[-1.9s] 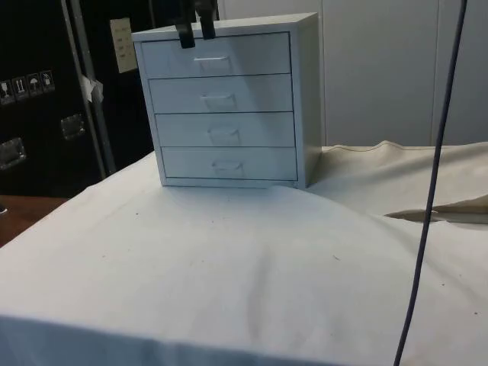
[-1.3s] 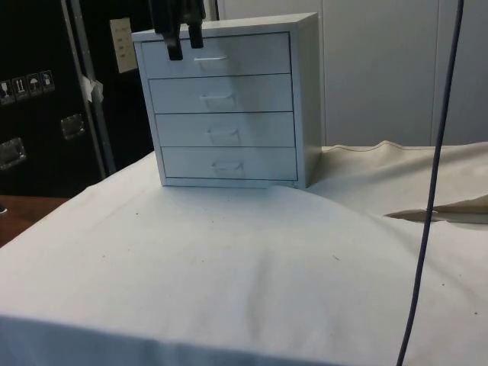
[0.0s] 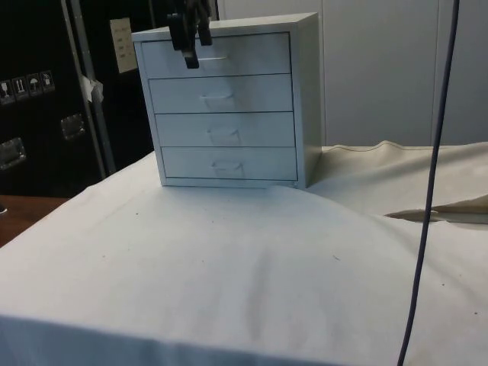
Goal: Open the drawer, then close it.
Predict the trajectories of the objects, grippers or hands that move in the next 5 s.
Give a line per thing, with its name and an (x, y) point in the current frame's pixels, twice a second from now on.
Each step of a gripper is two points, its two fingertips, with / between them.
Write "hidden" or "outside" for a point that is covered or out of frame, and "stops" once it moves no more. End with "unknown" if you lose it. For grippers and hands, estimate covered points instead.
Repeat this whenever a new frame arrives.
white metal drawer: (217, 56) (217, 56) (217, 56) (217, 56) (217, 56) (216, 57) (214, 58) (210, 58) (206, 58) (202, 59) (196, 64)
black two-finger robot gripper: (193, 66)/(207, 44) (197, 73)/(209, 47) (200, 78)/(211, 48) (202, 83)/(213, 52) (202, 87)/(215, 54) (208, 77)/(213, 59) (207, 73)/(210, 61) (202, 72)/(204, 61) (197, 72)/(198, 61) (191, 74)/(192, 63) (183, 82)/(185, 70)

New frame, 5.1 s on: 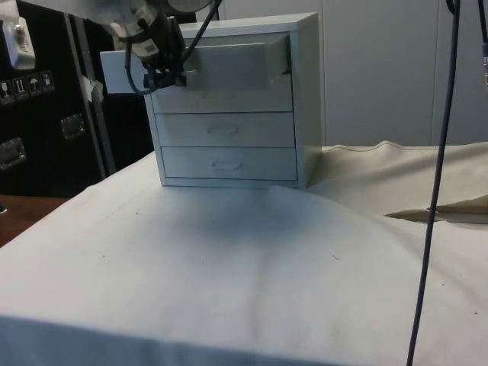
white metal drawer: (195, 66) (192, 69) (193, 72) (195, 77) (197, 85) stops
black two-finger robot gripper: (181, 83)/(183, 72) (177, 88)/(178, 76) (175, 95)/(178, 74) (170, 109)/(180, 67) (164, 123)/(177, 71) (161, 130)/(175, 78) (162, 128)/(175, 77) (168, 118)/(174, 92) (173, 109)/(174, 102) (180, 106)/(181, 100) (181, 105)/(182, 98)

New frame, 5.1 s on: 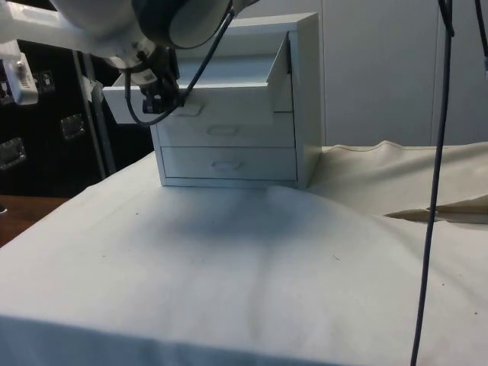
white metal drawer: (197, 84) (198, 77) (200, 69) (205, 65) (210, 61) (214, 58) stops
black two-finger robot gripper: (181, 104)/(182, 98) (184, 90)/(185, 83) (187, 75)/(188, 69) (194, 69)/(195, 62) (201, 63)/(202, 56) (205, 56)/(206, 50) (204, 51)/(206, 44) (204, 45)/(205, 38) (200, 39)/(201, 32) (192, 44)/(194, 37) (186, 54)/(189, 47)

